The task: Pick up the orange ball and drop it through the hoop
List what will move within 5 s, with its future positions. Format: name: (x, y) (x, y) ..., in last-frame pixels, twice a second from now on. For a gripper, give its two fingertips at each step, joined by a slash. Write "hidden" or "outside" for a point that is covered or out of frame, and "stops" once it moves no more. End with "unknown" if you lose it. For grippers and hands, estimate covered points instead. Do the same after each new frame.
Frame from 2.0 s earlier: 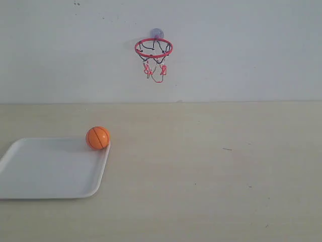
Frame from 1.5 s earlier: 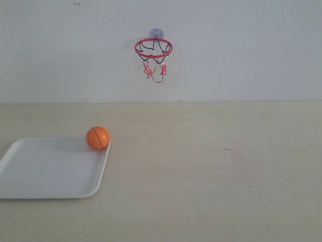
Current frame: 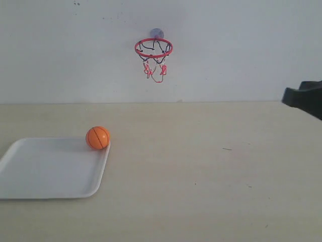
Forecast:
robot's right gripper: (301, 90)/(301, 90) (153, 113)/(153, 113) (100, 133)/(102, 133) (80, 141)/(111, 131) (76, 130)/(106, 128) (79, 132)/(109, 132) (81, 138)/(109, 138) (81, 142)/(111, 142) (78, 140)/(108, 140) (79, 137)/(106, 138) (76, 137)/(104, 140)

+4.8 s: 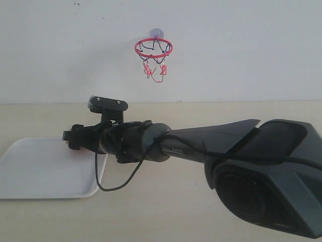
robot's left gripper: outside outside outside outside outside outside outside outside outside (12, 37)/(14, 37) (49, 126)/(73, 122)
robot's right gripper: (75, 136)/(107, 140) (83, 126)/(85, 126) (86, 137)/(86, 137) (180, 137)/(180, 137) (279, 133)/(279, 133) outside outside outside outside stops

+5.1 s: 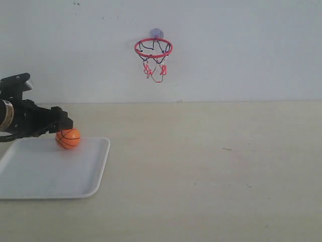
orange ball: (68, 138) (72, 128) (76, 118) (91, 97) (130, 5) (130, 19) (136, 22) (144, 30) (149, 41) (183, 76) (226, 97)
robot's left gripper: (47, 130)/(72, 126) (52, 140)/(81, 132) (62, 140)/(80, 134) (84, 96)/(99, 92) outside (125, 20)/(138, 13) (129, 21)/(142, 13) (142, 34)/(154, 27) (140, 37)/(152, 28) (139, 41)/(150, 30) (130, 31)/(131, 30)

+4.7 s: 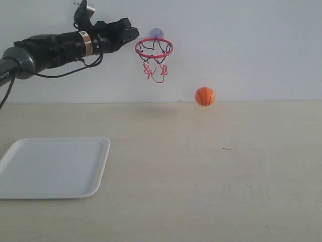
orange ball: (205, 96) (240, 98) (271, 99) (280, 101) (284, 105) (288, 110) (293, 113) (299, 116) (296, 116) (289, 113) (294, 115)
robot's left gripper: (138, 33)/(140, 31) (123, 49)/(124, 48) (96, 109)/(97, 108) (69, 135)/(71, 135) (10, 96)/(12, 96) outside outside outside outside outside outside

